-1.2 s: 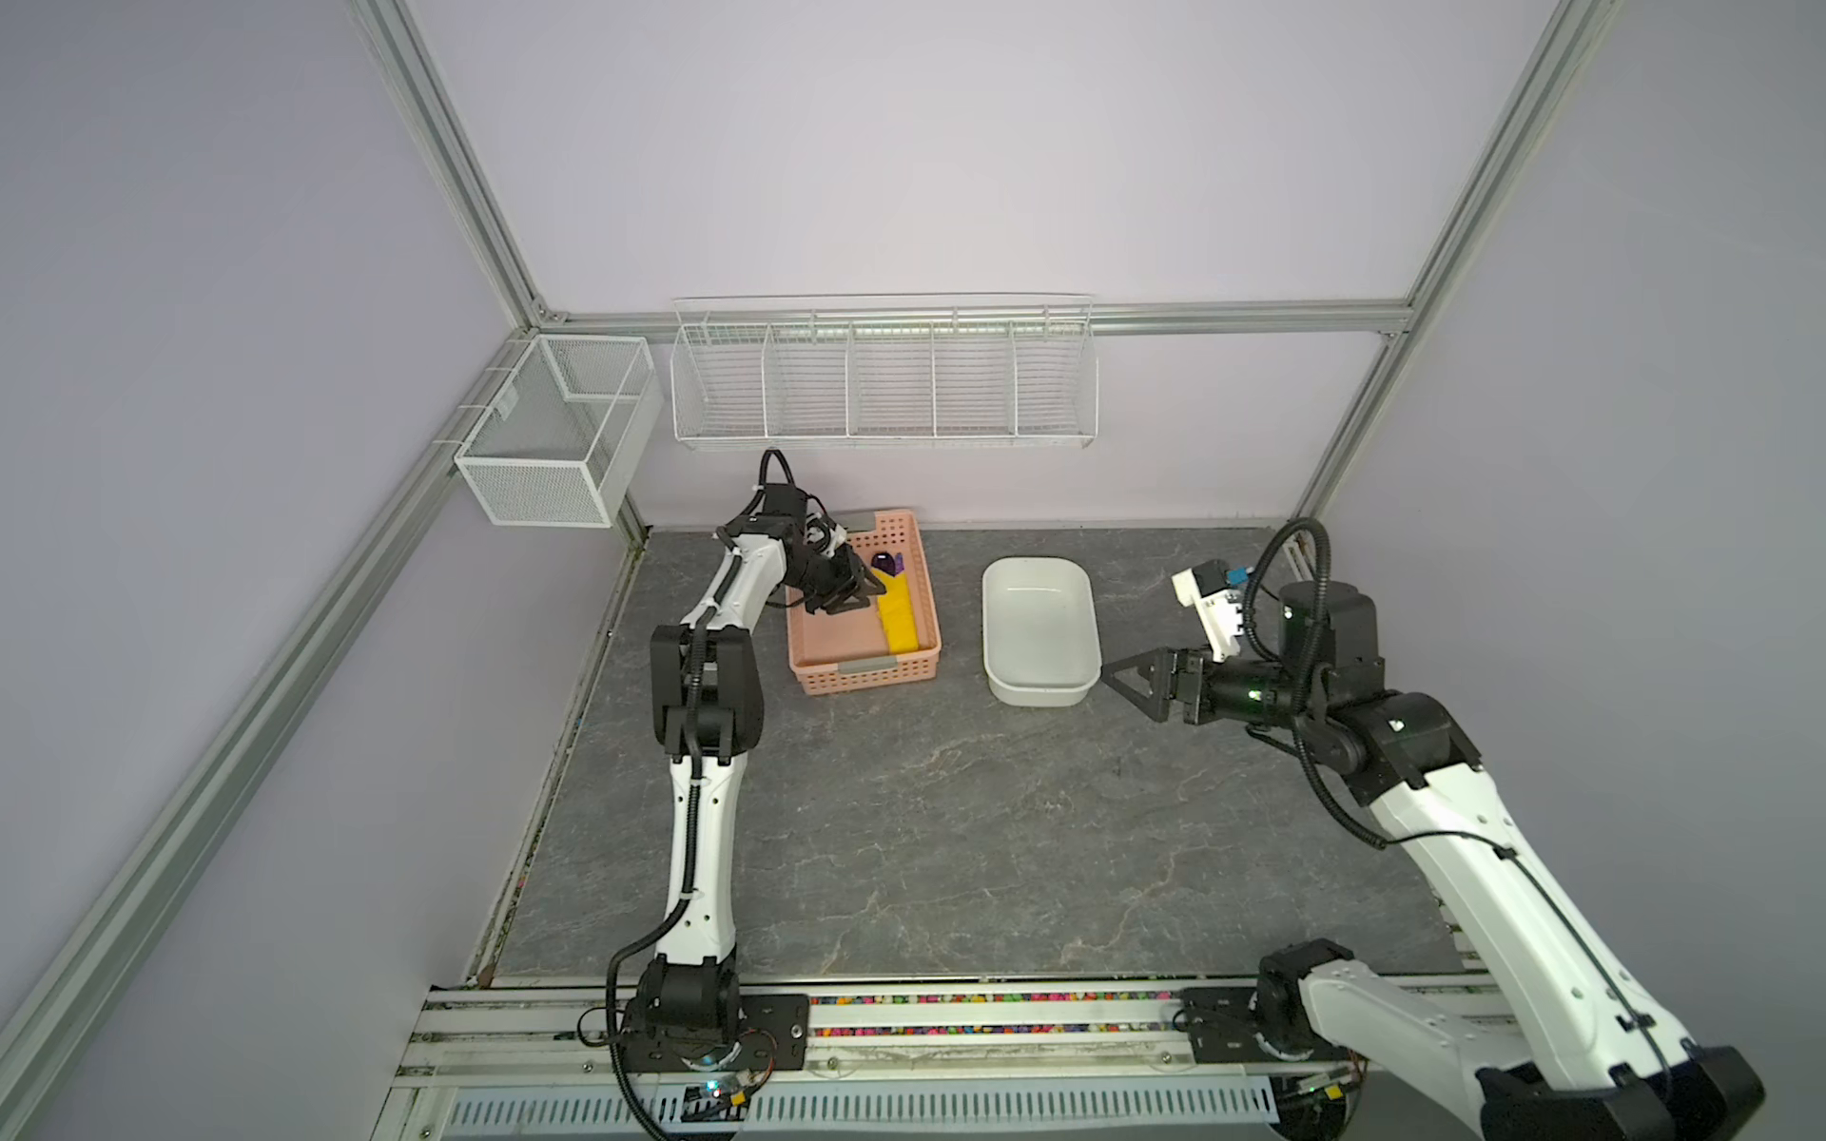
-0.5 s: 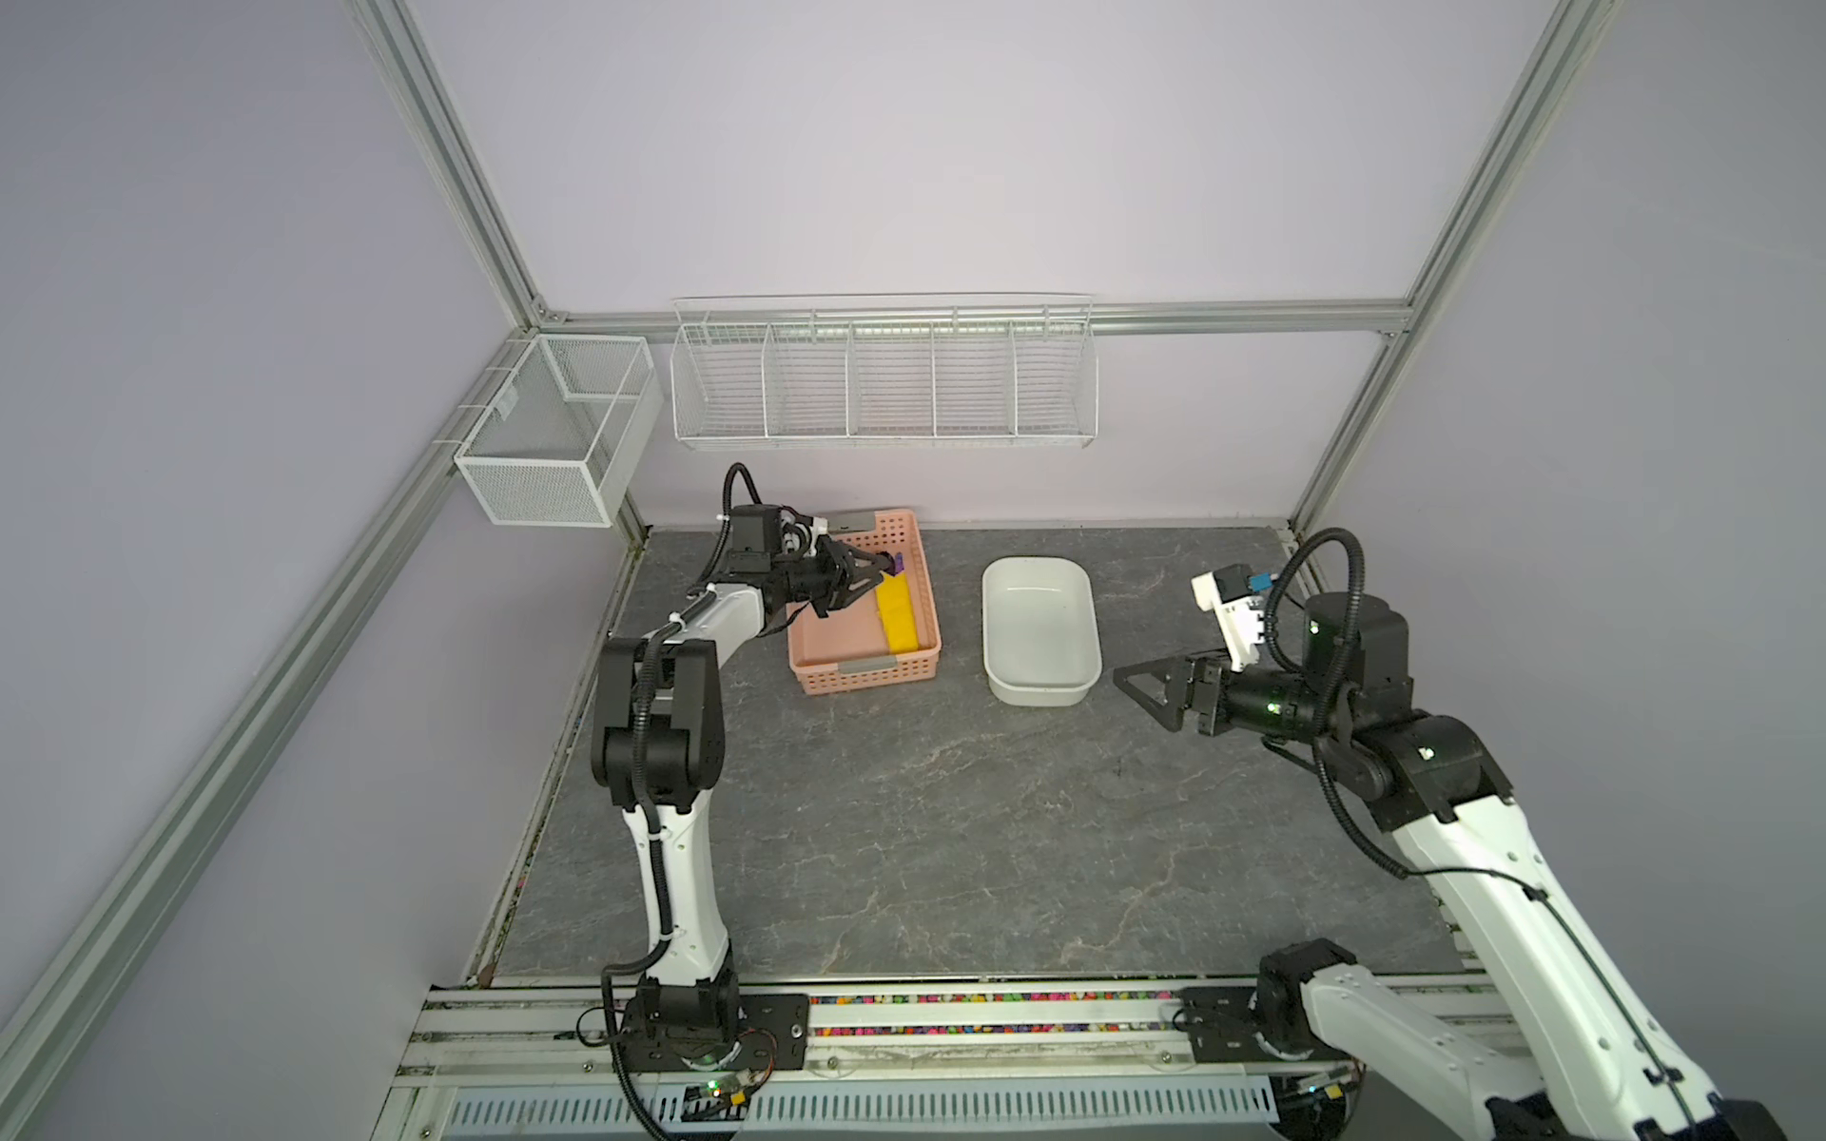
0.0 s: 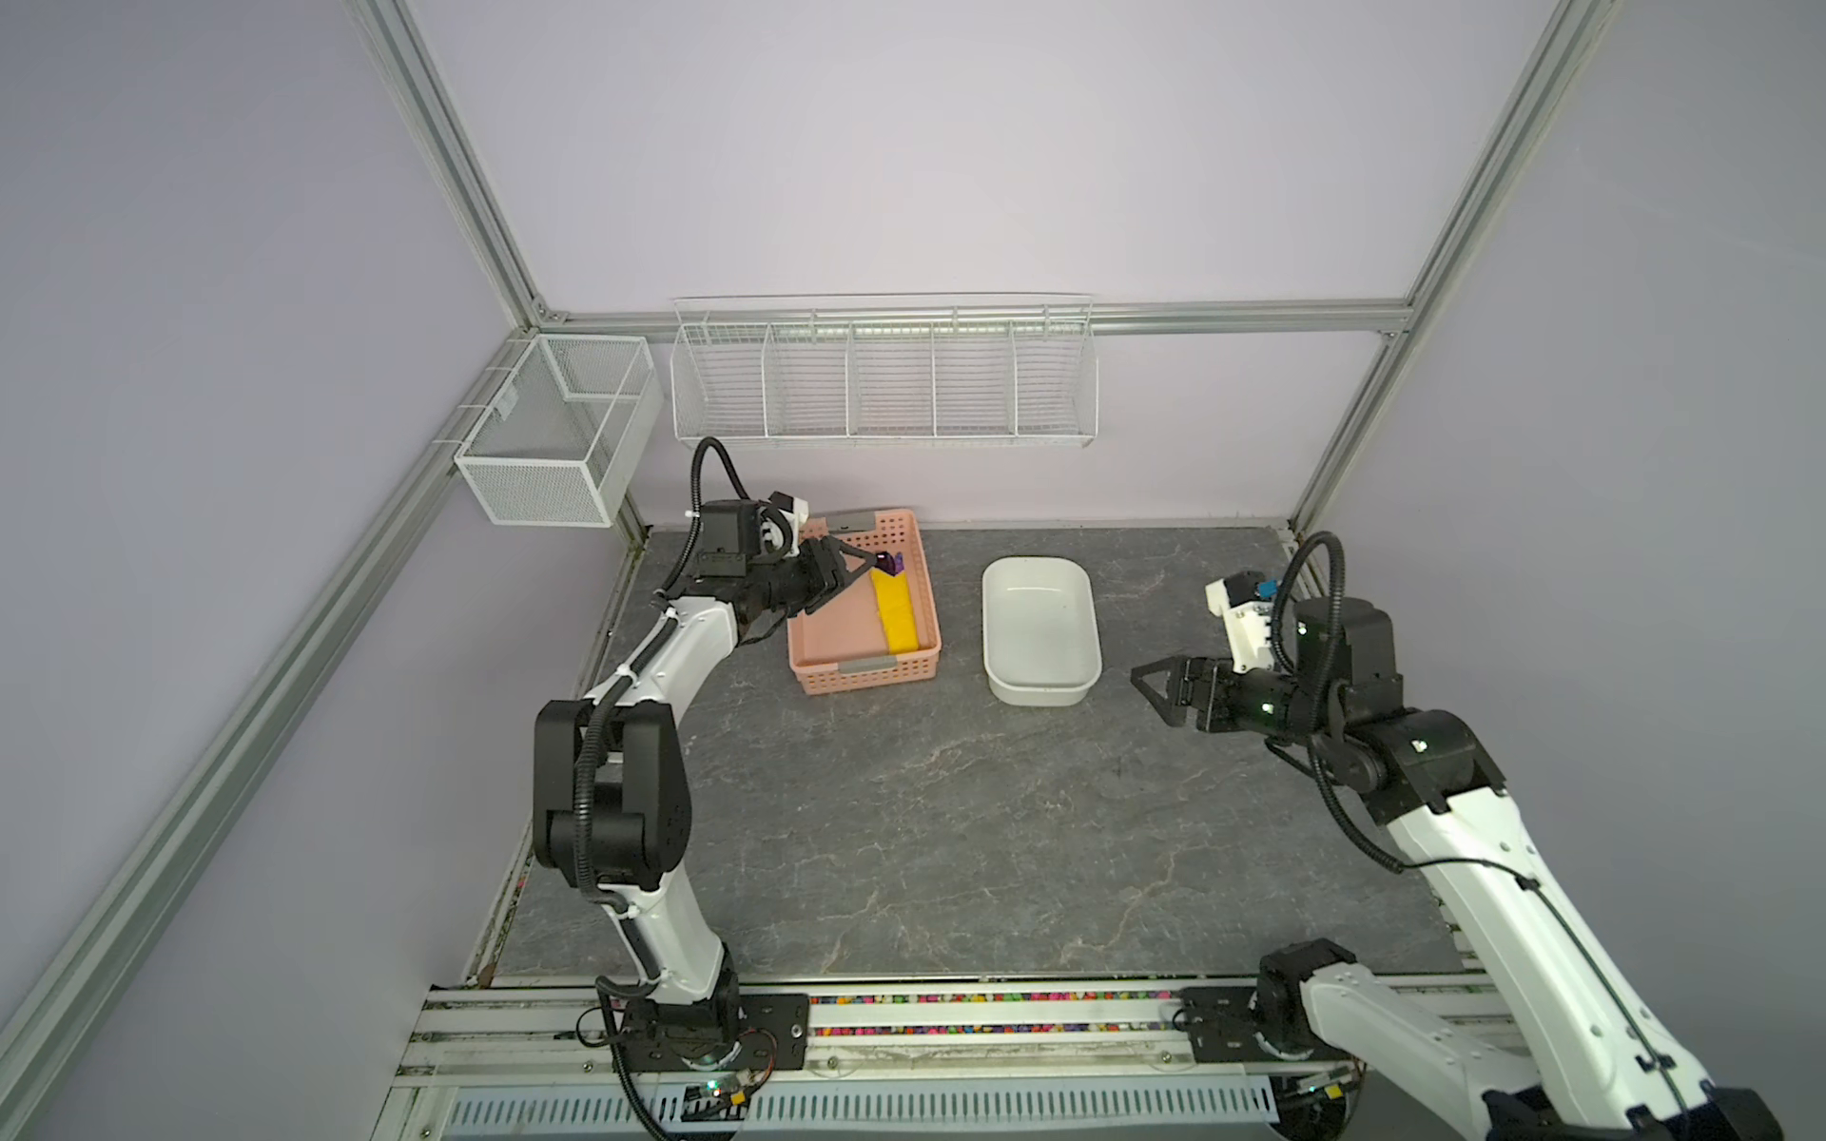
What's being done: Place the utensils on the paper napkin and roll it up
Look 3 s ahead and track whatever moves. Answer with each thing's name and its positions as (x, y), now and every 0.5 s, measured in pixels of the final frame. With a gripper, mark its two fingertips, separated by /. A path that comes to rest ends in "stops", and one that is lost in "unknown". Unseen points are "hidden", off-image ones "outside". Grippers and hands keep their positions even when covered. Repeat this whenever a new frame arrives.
robot's left gripper: (852, 581)/(875, 562) (808, 647)/(859, 630) (731, 672)/(799, 663) (687, 685)/(761, 672) stops
robot's right gripper: (1134, 675)/(1186, 674) (1164, 698)/(1227, 702) (1207, 697)/(1274, 711) (1209, 690)/(1273, 700) (1194, 683)/(1255, 686) stops

